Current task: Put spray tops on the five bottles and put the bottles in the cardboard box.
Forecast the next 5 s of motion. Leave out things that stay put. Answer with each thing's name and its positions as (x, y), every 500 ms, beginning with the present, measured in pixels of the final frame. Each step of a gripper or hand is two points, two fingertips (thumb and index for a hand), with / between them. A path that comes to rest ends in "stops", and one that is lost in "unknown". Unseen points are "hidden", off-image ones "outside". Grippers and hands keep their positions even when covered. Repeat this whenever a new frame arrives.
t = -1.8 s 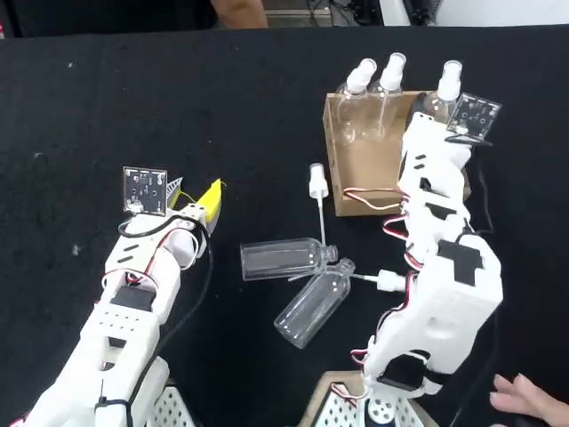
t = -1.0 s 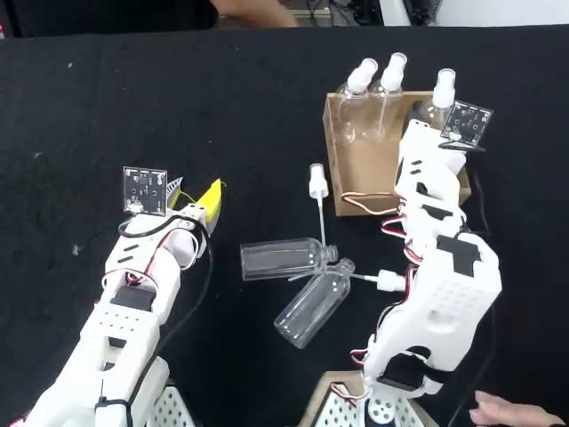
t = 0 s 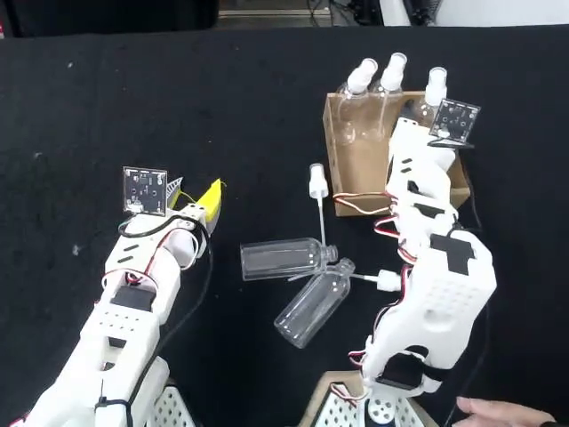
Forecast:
right gripper: (409, 101)/(442, 113) (409, 102)/(443, 114) (410, 103)/(445, 115) (413, 102)/(450, 115) (418, 106)/(455, 118) (433, 127)/(456, 134) (439, 138)/(453, 142) (431, 132)/(443, 135) (428, 126)/(440, 129) (428, 135)/(439, 137) (429, 141)/(440, 144)
human hand: (458, 399)/(453, 425) (470, 400)/(459, 414) (481, 401)/(465, 403) outside outside outside outside outside outside outside outside

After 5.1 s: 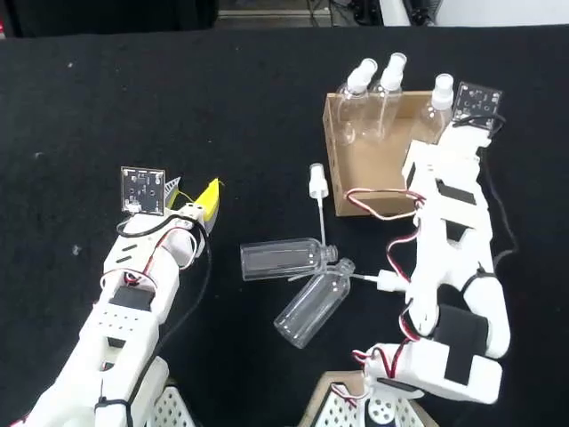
clear bottle with white spray top: (431, 120) (431, 120) (430, 120) (429, 117) (429, 113) (428, 109) (429, 109) (430, 104) stops
right gripper: (429, 142)/(440, 145) (428, 147)/(439, 150) (428, 155)/(438, 157) (427, 146)/(437, 149) (427, 138)/(437, 141) (425, 133)/(436, 136) (431, 137)/(442, 140) (429, 134)/(440, 137) (430, 129)/(441, 132) (426, 137)/(437, 140) (428, 156)/(442, 158)

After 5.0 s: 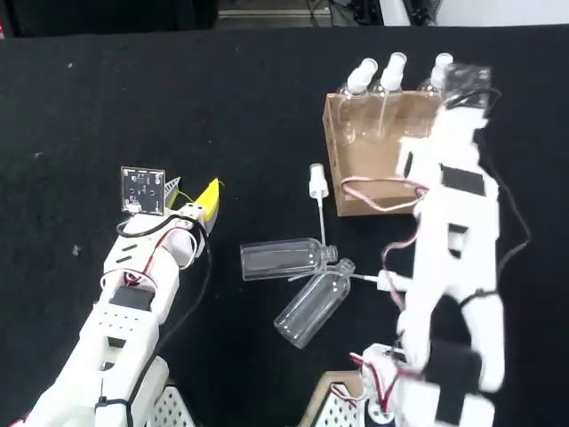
clear uncapped bottle: (314, 304) (314, 304) (314, 304) (314, 304) (321, 312) (320, 311) (320, 309) (319, 309) (319, 313) (318, 303) (387, 297)
left gripper: (218, 178)/(180, 177) (218, 178)/(180, 177) (234, 201)/(196, 195) (236, 193)/(197, 189) (236, 193)/(197, 189) (201, 182)/(165, 187) (166, 171)/(133, 185) (138, 162)/(108, 183) (137, 162)/(108, 183) (136, 162)/(107, 183) (142, 162)/(112, 183)
right gripper: (428, 156)/(442, 158) (365, 232)/(383, 232) (357, 251)/(387, 251) (322, 278)/(360, 278) (325, 287)/(359, 301) (326, 286)/(354, 307) (326, 284)/(350, 314) (327, 284)/(345, 321) (331, 291)/(341, 326) (332, 284)/(335, 320) (391, 286)/(404, 307)

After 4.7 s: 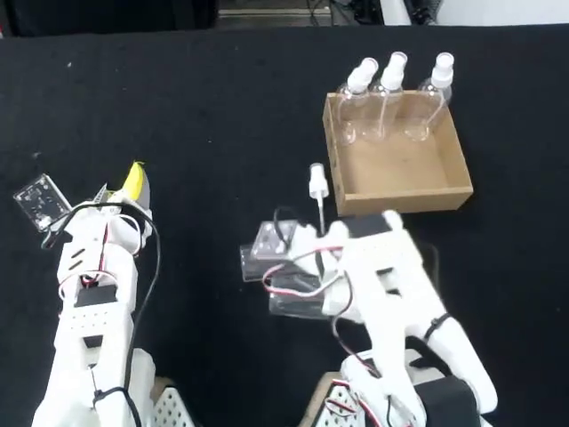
clear uncapped bottle: (317, 298) (433, 296) (523, 294) (512, 291) (501, 288) (495, 283) (489, 279) (476, 279) (465, 278) (502, 278) (499, 280)
left gripper: (136, 162)/(107, 183) (146, 162)/(116, 182) (156, 162)/(124, 181) (161, 163)/(129, 180) (166, 164)/(133, 179) stops
right gripper: (332, 280)/(333, 316) (431, 289)/(451, 301) (509, 294)/(543, 290) (500, 285)/(534, 288) (491, 275)/(524, 286) (488, 266)/(519, 283) (484, 261)/(511, 284) (479, 263)/(488, 290) (477, 265)/(463, 296) (517, 268)/(490, 291) (513, 268)/(487, 292)

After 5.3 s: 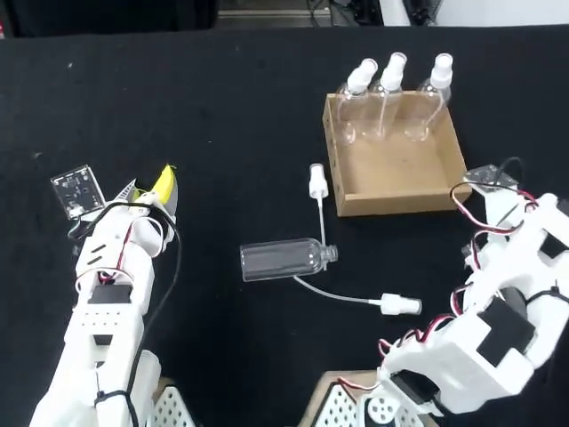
clear uncapped bottle: (497, 281) (502, 291) (493, 281) (519, 249) (535, 244) hidden hidden hidden hidden hidden hidden
clear uncapped bottle: (286, 259) (286, 259) (286, 259) (286, 259) (298, 279) (312, 304) (312, 302) (313, 302) (298, 294) (216, 253) (202, 238)
white spray top with curved tube: (371, 301) (371, 301) (371, 301) (371, 301) (371, 307) (373, 317) stops
left gripper: (169, 165)/(136, 179) (168, 165)/(135, 179) (169, 165)/(136, 179) (229, 193)/(194, 192) (292, 253)/(263, 236) (307, 288)/(283, 265) (299, 314)/(281, 279) (325, 328)/(307, 283) (313, 308)/(297, 277) (232, 254)/(212, 231) (235, 265)/(213, 236)
right gripper: (510, 269)/(485, 293) (516, 278)/(491, 302) (507, 269)/(482, 294) (536, 244)/(503, 257) (553, 245)/(519, 247) outside outside outside outside outside outside

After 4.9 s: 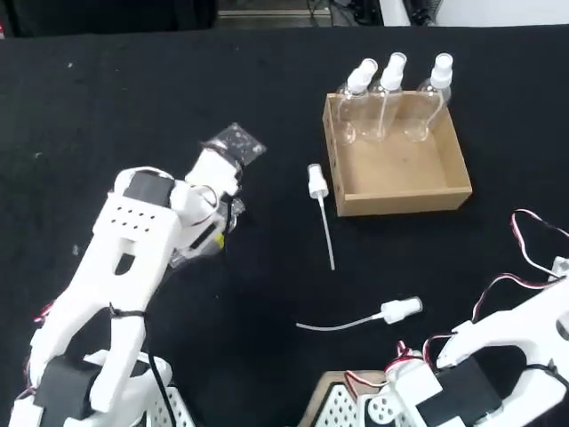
white spray top with curved tube: (373, 317) (373, 317) (373, 317) (370, 311) (368, 304) (362, 295) hidden (242, 278) (244, 269) (245, 264) (240, 265)
left gripper: (221, 246)/(197, 219) (291, 344)/(277, 307) (317, 352)/(307, 314) (313, 344)/(307, 319) (310, 336)/(307, 323) (298, 332)/(296, 326) (239, 328)/(236, 321) (227, 299)/(223, 292) (261, 279)/(255, 275) (274, 280)/(265, 277) (269, 278)/(260, 275)

